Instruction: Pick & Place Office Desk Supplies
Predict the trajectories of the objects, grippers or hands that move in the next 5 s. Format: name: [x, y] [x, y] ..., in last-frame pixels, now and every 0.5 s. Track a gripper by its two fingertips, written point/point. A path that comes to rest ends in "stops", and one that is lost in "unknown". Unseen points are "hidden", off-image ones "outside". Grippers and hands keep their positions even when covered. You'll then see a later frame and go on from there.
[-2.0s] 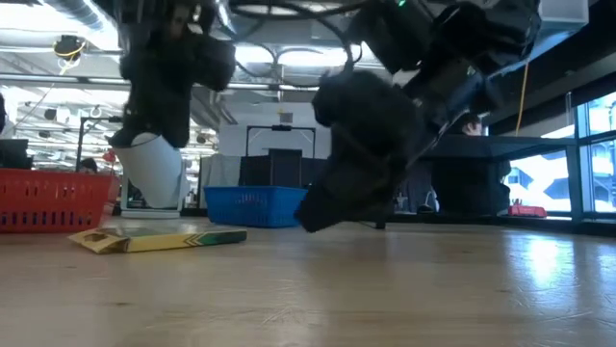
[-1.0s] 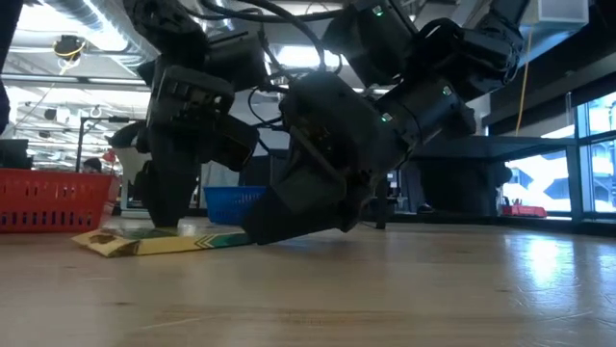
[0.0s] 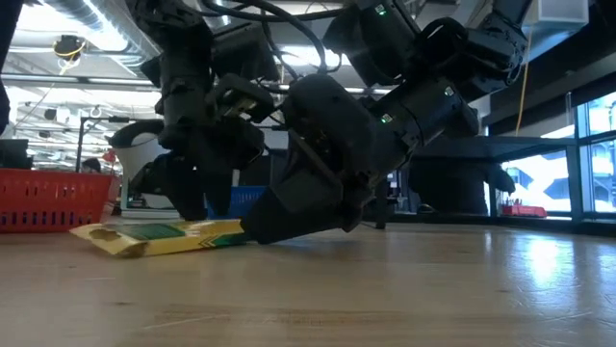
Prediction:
yellow Crayola crayon box: [164, 238] [163, 240] [162, 241] [180, 240] [203, 239] [217, 238] [229, 238] [245, 237] [236, 225] [244, 219] [251, 214]
robot's left gripper: [199, 232]/[219, 217] [175, 157]/[186, 131] [79, 194]/[42, 185] [83, 264]/[56, 268] [135, 267]/[154, 255] [153, 265]/[168, 259] [169, 261]/[169, 261] [209, 241]/[209, 241] [249, 209]/[249, 209] [252, 196]/[252, 196] [267, 195]/[267, 195]
robot's right gripper: [251, 244]/[264, 253] [271, 221]/[281, 241] [264, 202]/[279, 233] [255, 200]/[278, 235] [255, 201]/[279, 237] [255, 203]/[280, 238] [280, 209]/[301, 252] [270, 217]/[301, 255] [256, 207]/[288, 246] [287, 226]/[296, 252] [310, 216]/[303, 207]

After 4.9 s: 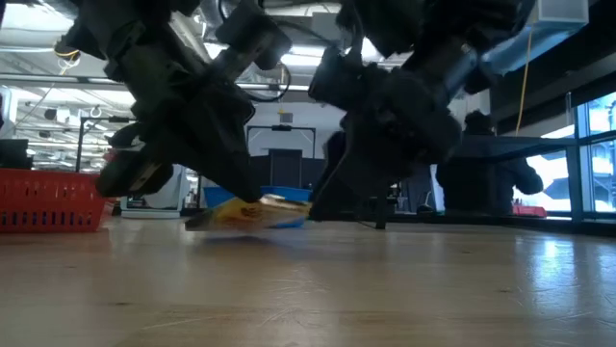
yellow Crayola crayon box: [250, 214] [252, 212] [254, 210] [253, 218] [251, 227] [250, 234] [251, 229] [255, 223] [267, 219] [276, 201] [291, 162]
red plastic basket: [50, 200] [50, 200] [50, 200] [50, 200] [50, 200] [51, 199] [56, 189] [60, 181] [58, 186] [52, 200] [52, 200]
robot's left gripper: [258, 200]/[258, 200] [288, 182]/[289, 182] [290, 182]/[290, 182] [302, 171]/[303, 171] [271, 170]/[272, 170] [206, 228]/[206, 228] [196, 234]/[197, 234] [206, 230]/[206, 230] [207, 228]/[207, 228] [214, 184]/[214, 184] [218, 66]/[218, 59]
robot's right gripper: [316, 217]/[305, 217] [301, 203]/[301, 185] [305, 197]/[305, 172] [295, 195]/[294, 175] [322, 238]/[320, 230] [316, 243]/[304, 217] [299, 264]/[278, 222] [293, 257]/[277, 218] [292, 245]/[287, 229] [296, 206]/[295, 201] [309, 128]/[310, 128]

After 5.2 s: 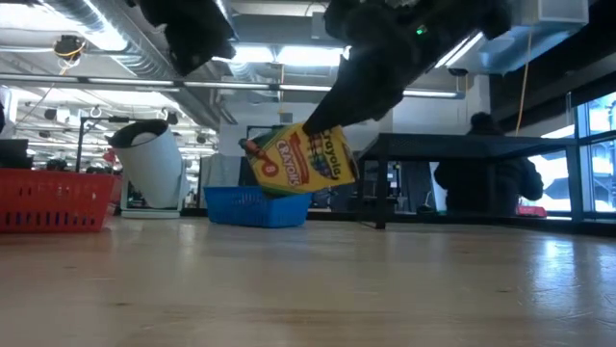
yellow Crayola crayon box: [298, 160] [276, 141] [269, 131] [259, 122] [151, 73] hidden hidden hidden hidden hidden hidden
robot's left gripper: [234, 55]/[231, 38] [260, 111]/[253, 104] [259, 123]/[252, 115] [250, 123]/[249, 121] [153, 78]/[154, 74] outside outside outside [117, 57]/[125, 30] [233, 92]/[240, 84] [270, 176]/[272, 178]
robot's right gripper: [308, 131]/[309, 132] [284, 110]/[286, 113] [273, 91]/[275, 94] [270, 84]/[273, 94] [355, 84]/[353, 102] [431, 10]/[423, 36] [443, 5]/[433, 31] [433, 26]/[419, 42] [378, 105]/[369, 107] [401, 104]/[397, 109] [412, 113]/[412, 118]

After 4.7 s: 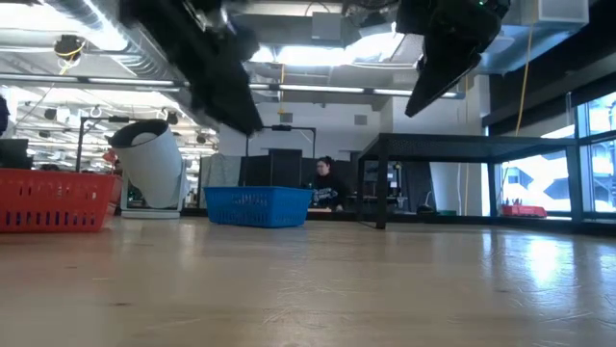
blue plastic basket: [258, 206] [254, 204] [250, 200] [289, 197] [328, 198] [337, 202] [342, 210] [344, 206] [354, 163] [382, 57] [477, 97]
robot's left gripper: [252, 132]/[260, 127] [268, 192]/[268, 197] [261, 213]/[260, 214] [286, 187]/[286, 188] [346, 188]/[346, 189] [335, 169]/[329, 172] [258, 80]/[258, 72] outside outside outside outside
robot's right gripper: [409, 111]/[407, 116] [413, 114]/[413, 119] [415, 114]/[414, 119] [443, 112]/[437, 124] [455, 109]/[444, 121] [444, 101]/[426, 114] [414, 161]/[385, 158] [409, 214]/[389, 205] [389, 175]/[388, 175] [405, 58]/[404, 58] [511, 91]/[510, 91]

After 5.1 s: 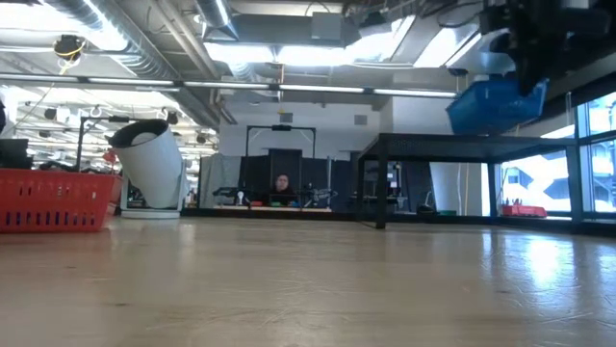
blue plastic basket: [497, 106] [504, 112] [512, 118] [517, 122] stops
red plastic basket: [52, 200] [52, 200] [52, 200] [52, 200] [52, 200] [99, 197] [177, 191] [256, 185] [306, 196] [315, 206] [315, 208]
robot's left gripper: outside outside outside [227, 18]/[232, 3] [108, 126]/[112, 113] [105, 194]/[135, 192] [148, 216]/[154, 214] [272, 174]/[273, 173] [314, 198]/[315, 197] [313, 168]/[323, 160] [262, 88]/[268, 76]
robot's right gripper: [521, 95]/[520, 95] [543, 108]/[542, 108] [547, 114]/[541, 113] [525, 90]/[518, 89] [501, 61]/[499, 66] [493, 56]/[491, 63] [493, 57]/[491, 63] [488, 56]/[487, 62] [473, 41]/[473, 52] [458, 34]/[459, 47] [391, 45]/[390, 63]

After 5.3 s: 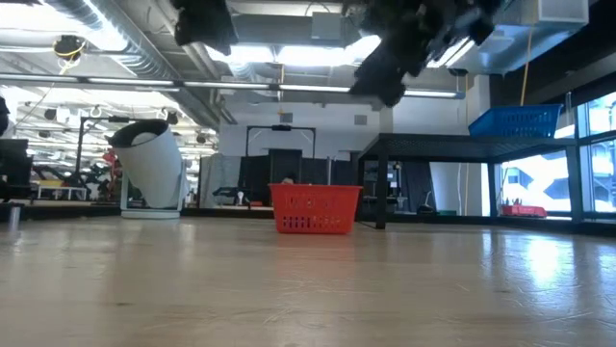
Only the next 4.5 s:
red plastic basket: [315, 208] [315, 208] [308, 167] [301, 125] [294, 84] [378, 100] [441, 113] [460, 119] stops
robot's left gripper: [231, 58]/[235, 47] [218, 34]/[221, 22] [216, 35]/[218, 25] [216, 35]/[218, 25] [217, 38]/[219, 29] [217, 40]/[221, 32] [237, 26]/[242, 16] [246, 17]/[251, 6] [189, 20]/outside outside
robot's right gripper: [357, 74]/[351, 91] [333, 163]/[329, 170] [327, 198]/[325, 198] [317, 175]/[316, 175] [310, 64]/[309, 65] [396, 66]/[396, 66] [455, 101]/[454, 101] [479, 110]/[476, 110] [473, 88]/[466, 89] [458, 51]/[456, 53]

